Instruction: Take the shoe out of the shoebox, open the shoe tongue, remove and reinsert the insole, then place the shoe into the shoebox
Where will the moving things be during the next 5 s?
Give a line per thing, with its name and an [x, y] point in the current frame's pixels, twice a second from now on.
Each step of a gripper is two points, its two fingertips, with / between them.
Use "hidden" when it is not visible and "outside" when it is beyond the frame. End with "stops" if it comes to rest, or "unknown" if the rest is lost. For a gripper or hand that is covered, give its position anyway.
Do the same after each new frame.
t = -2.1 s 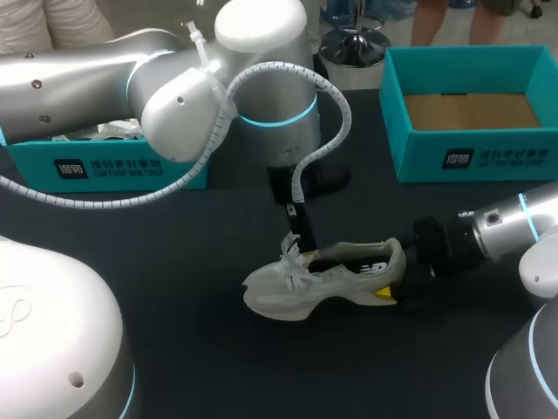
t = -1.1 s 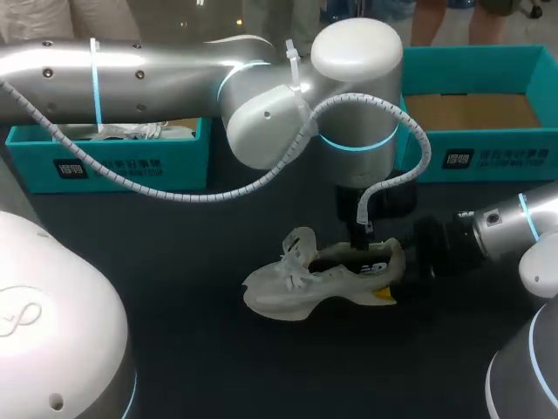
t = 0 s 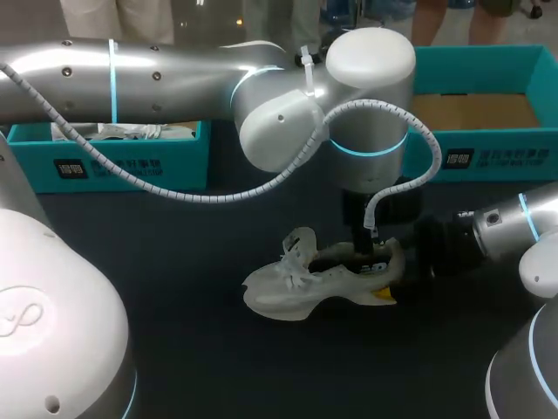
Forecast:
robot's left gripper: [361, 254]/[361, 254] [354, 260]/[354, 260] [358, 275]/[359, 276] [362, 280]/[363, 284] [360, 280]/[360, 289] [358, 277]/[359, 290] [358, 286]/[358, 287] [353, 276]/[353, 277] [346, 268]/[346, 269] [356, 272]/[356, 279] [359, 273]/[359, 285]

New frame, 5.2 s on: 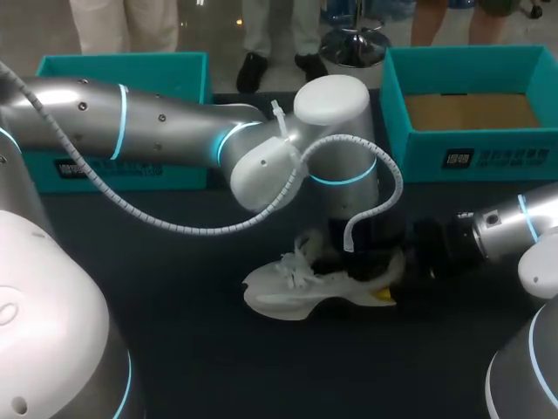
robot's left gripper: [359, 273]/[359, 289] [359, 276]/[359, 284] [356, 273]/[356, 273] [356, 268]/[356, 269] [360, 274]/[359, 284] [359, 276]/[359, 289] [358, 273]/[358, 291] [358, 268]/[358, 290] [356, 263]/[357, 286] [355, 265]/[357, 283] [356, 275]/[357, 280]

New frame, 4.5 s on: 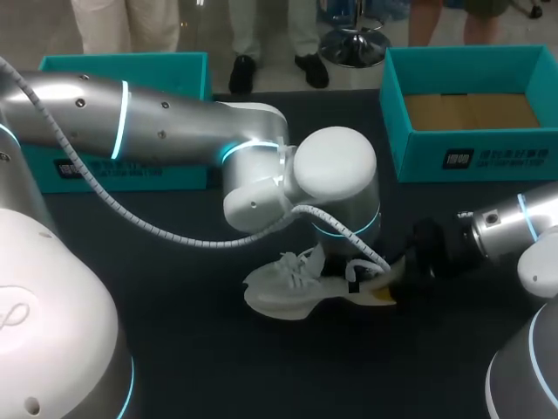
blue and black insole: [330, 277] [330, 275] [330, 274] [330, 274] [330, 273] [330, 272] [329, 270] [328, 268] [326, 264] [334, 263] [338, 263]
robot's left gripper: [355, 265]/[357, 283] [356, 275]/[357, 280] [357, 274]/[357, 278] [358, 273]/[358, 274] [353, 264]/[353, 265] [348, 258]/[348, 259] [345, 257]/[345, 257] [345, 249]/[345, 249] [339, 245]/[339, 245] [348, 249]/[348, 250] [354, 252]/[354, 253]

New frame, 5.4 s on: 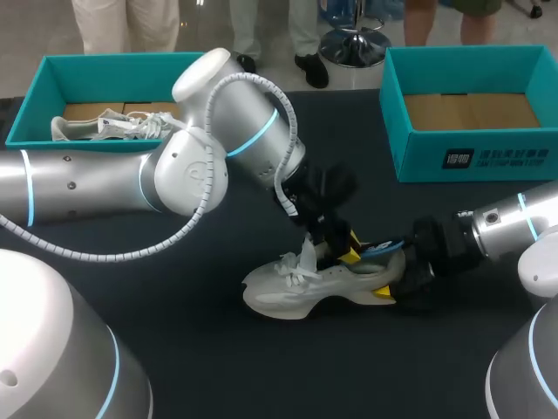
blue and black insole: [339, 264] [340, 263] [341, 262] [344, 260] [351, 253] [360, 246] [370, 236] [374, 230] [377, 229] [383, 227] [396, 223]
robot's left gripper: [355, 251]/[355, 261] [363, 257]/[364, 272] [364, 259]/[365, 266] [366, 257]/[366, 258] [367, 243]/[367, 245] [376, 230]/[376, 231] [388, 214]/[388, 216] [389, 205]/[389, 206] [389, 205]/[389, 206] [389, 205]/[389, 206] [408, 195]/[408, 196]

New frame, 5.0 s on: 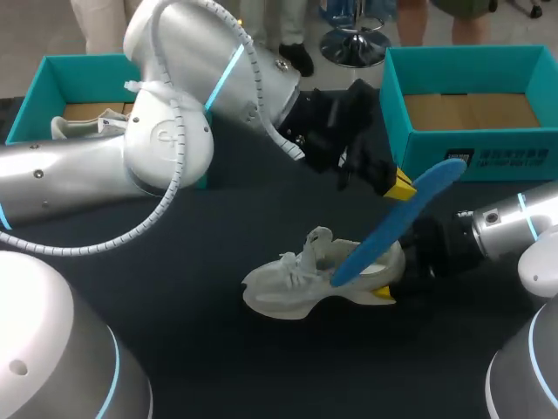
blue and black insole: [396, 223] [399, 194] [389, 168] [372, 150] [361, 144] [357, 146] stops
robot's left gripper: [408, 195]/[408, 196] [405, 158]/[405, 159] [387, 124]/[387, 125] [358, 98]/[357, 99] [340, 89]/[338, 90] [336, 93]/[334, 93] stops
robot's right gripper: [373, 293]/[370, 261] [373, 293]/[370, 261] [373, 293]/[370, 261] [373, 293]/[370, 261] [373, 293]/[370, 261] [373, 293]/[370, 261] [373, 293]/[370, 261] [373, 293]/[370, 261] [375, 297]/[371, 259] [384, 295]/[382, 256] [384, 296]/[383, 257]

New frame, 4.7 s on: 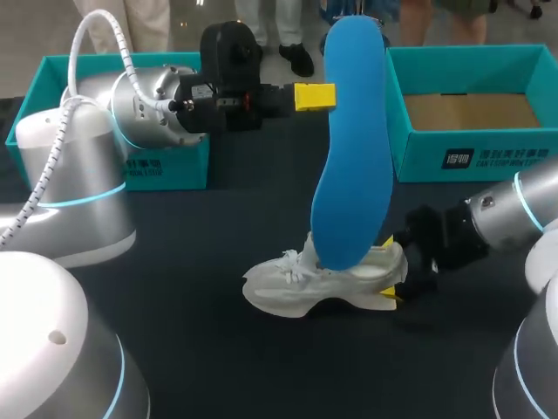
robot's right gripper: [384, 294]/[383, 255] [384, 296]/[384, 257] [389, 290]/[391, 251] [390, 279]/[392, 239] [400, 270]/[400, 230] [400, 271]/[401, 231] [401, 272]/[402, 232] [401, 272]/[402, 232] [395, 265]/[396, 225] [377, 257]/[375, 218] [352, 259]/[348, 221]

